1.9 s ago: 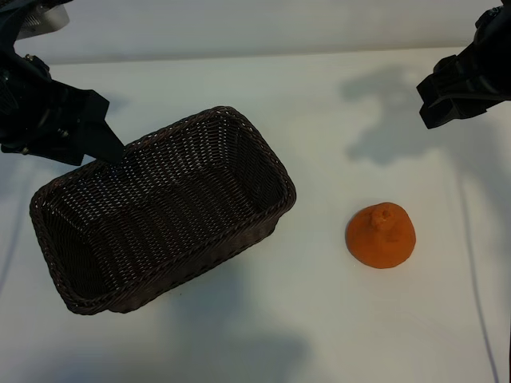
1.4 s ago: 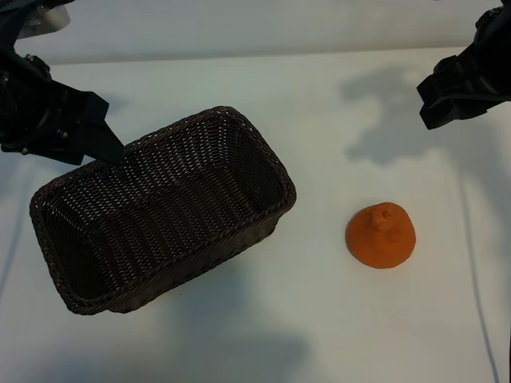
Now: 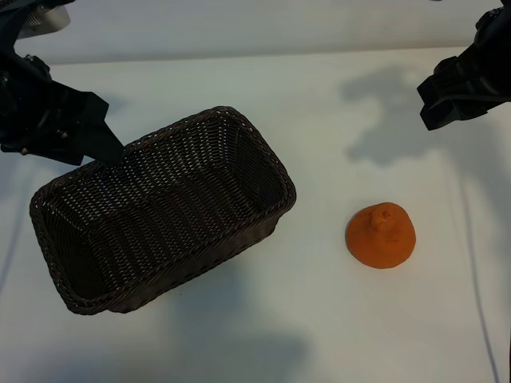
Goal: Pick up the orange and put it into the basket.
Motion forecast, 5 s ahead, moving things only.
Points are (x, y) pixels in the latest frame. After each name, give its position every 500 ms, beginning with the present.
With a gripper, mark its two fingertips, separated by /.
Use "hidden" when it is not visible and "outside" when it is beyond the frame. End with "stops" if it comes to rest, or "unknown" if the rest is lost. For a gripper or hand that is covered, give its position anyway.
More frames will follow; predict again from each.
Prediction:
dark brown wicker basket: (163, 211) (163, 211) (163, 211) (163, 211) (163, 211) (163, 211) (166, 210) (177, 210) (185, 214) (174, 196) (165, 182)
robot's left gripper: (84, 156)/(120, 157) outside/(21, 139) outside outside/(30, 243) outside/(41, 227) (20, 252)/(60, 235) (59, 255)/(95, 239) (69, 250)/(90, 242) (78, 248)/(89, 243) (63, 213)/(74, 209) (44, 174)/(56, 171)
robot's right gripper: (429, 121)/(465, 109) (428, 121)/(465, 109) (428, 122)/(465, 110) (419, 122)/(455, 111) stops

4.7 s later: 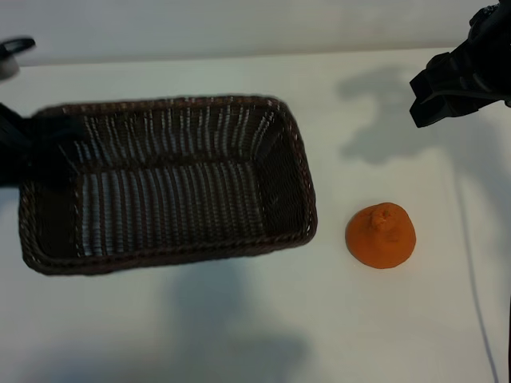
dark brown wicker basket: (168, 185) (164, 180) (172, 173) (202, 152) (211, 145) (214, 143) (219, 141) (234, 146) (248, 150) (247, 153) (247, 157)
robot's left gripper: (51, 186)/(62, 183) (44, 174)/(56, 171) (52, 169)/(63, 167) (95, 141)/(105, 139) (112, 143)/(122, 140) (112, 138)/(122, 135) (120, 139)/(129, 136) (145, 153)/(154, 149) (155, 149)/(163, 146) (154, 147)/(162, 144) (156, 158)/(164, 156)

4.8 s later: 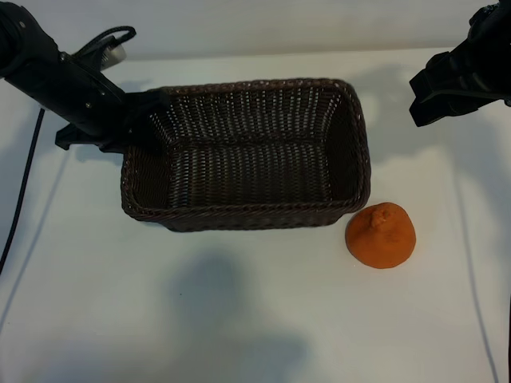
dark brown wicker basket: (247, 156) (249, 159) (250, 162) (251, 163) (252, 164) (255, 165) stops
robot's left gripper: (154, 153)/(162, 151) (158, 163)/(167, 161) (159, 164)/(169, 161) (155, 164)/(180, 154) (154, 159)/(179, 149) (156, 160)/(182, 150) (144, 174)/(171, 164) (144, 164)/(171, 153) (143, 169)/(169, 159) (83, 136)/(115, 128) (85, 106)/(114, 97)

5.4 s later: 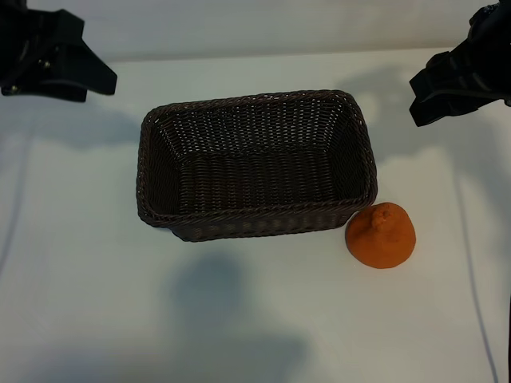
robot's left gripper: (87, 93)/(116, 86) (92, 123)/(120, 117) (92, 122)/(120, 117) (93, 122)/(119, 117) (94, 122)/(118, 118) (94, 122)/(118, 118) (94, 122)/(118, 118) (97, 120)/(122, 115) stops
robot's right gripper: (417, 117)/(454, 107) (417, 117)/(454, 106) (418, 119)/(454, 109) (424, 133)/(459, 120) (425, 158)/(457, 144) (423, 189)/(454, 176) (417, 198)/(447, 185) (404, 205)/(431, 190) (395, 222)/(422, 208) (385, 228)/(412, 215) (373, 236)/(399, 225)

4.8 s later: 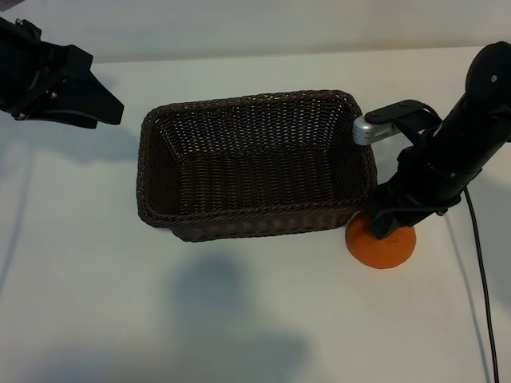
orange with knobby top: (381, 235) (381, 236) (384, 239) (400, 237) (411, 196) (417, 193) (408, 159) (390, 150) (348, 147) (296, 147) (262, 134)
robot's right gripper: (376, 235)/(402, 225) (371, 236)/(396, 227) (389, 243)/(392, 241) (413, 231)/(417, 229) (424, 184)/(427, 182) (429, 186)/(432, 184) (420, 143)/(424, 142) (404, 142)/(408, 141) (363, 141)/(367, 139) (295, 157)/(298, 155) (266, 128)/(270, 127)

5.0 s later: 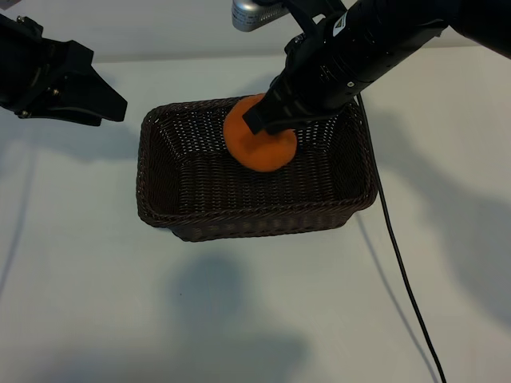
orange with knobby top: (259, 133) (258, 132) (265, 176) (264, 180) (268, 185) stops
robot's right gripper: (266, 127)/(269, 125) (263, 126)/(266, 124) (265, 170)/(268, 168) (265, 178)/(268, 176) (255, 185)/(277, 172) (257, 195)/(283, 180) (272, 158)/(300, 138) (285, 164)/(312, 143) (302, 177)/(328, 154) (351, 144)/(380, 116) (423, 97)/(458, 74)

